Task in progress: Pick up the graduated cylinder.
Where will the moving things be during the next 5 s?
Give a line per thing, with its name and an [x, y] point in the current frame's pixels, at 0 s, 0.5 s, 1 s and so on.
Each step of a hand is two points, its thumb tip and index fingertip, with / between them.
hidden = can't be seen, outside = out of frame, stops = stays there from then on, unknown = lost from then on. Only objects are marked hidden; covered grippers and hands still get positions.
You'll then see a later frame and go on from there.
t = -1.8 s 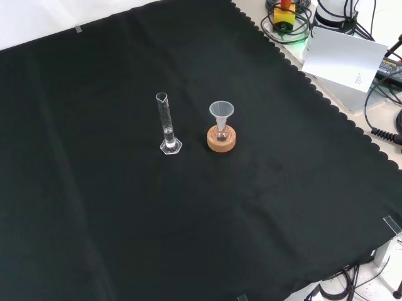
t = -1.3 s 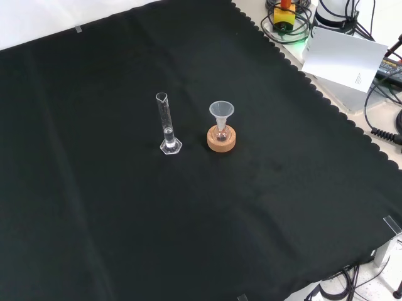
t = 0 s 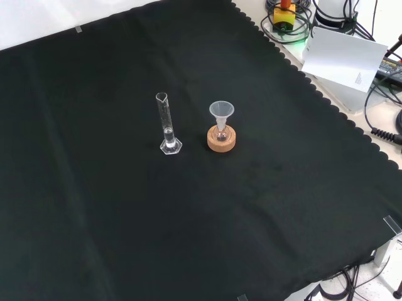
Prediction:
white five-fingered robot hand: outside [175, 16]/[134, 10] [172, 36]/[133, 32] [171, 56]/[131, 52] [176, 77]/[137, 76] [181, 90]/[141, 91] [182, 99]/[143, 100] [183, 105]/[144, 106] [185, 108]/[146, 110] [186, 113]/[146, 115] [186, 118]/[147, 120]

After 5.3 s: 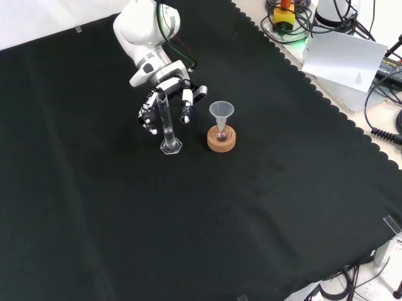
clear glass graduated cylinder: [166, 124] [166, 124] [166, 124] [166, 124] [166, 124] [166, 124] [166, 124] [166, 122] [163, 115] [163, 104] [166, 91]
white five-fingered robot hand: [186, 120]/[148, 123] [185, 121]/[150, 124] [184, 122]/[152, 126] [183, 124]/[154, 127] [181, 123]/[153, 127] [179, 123]/[151, 126] [178, 124]/[151, 127] [176, 124]/[156, 127] [172, 119]/[155, 121] [173, 108]/[156, 110] [175, 95]/[159, 98]

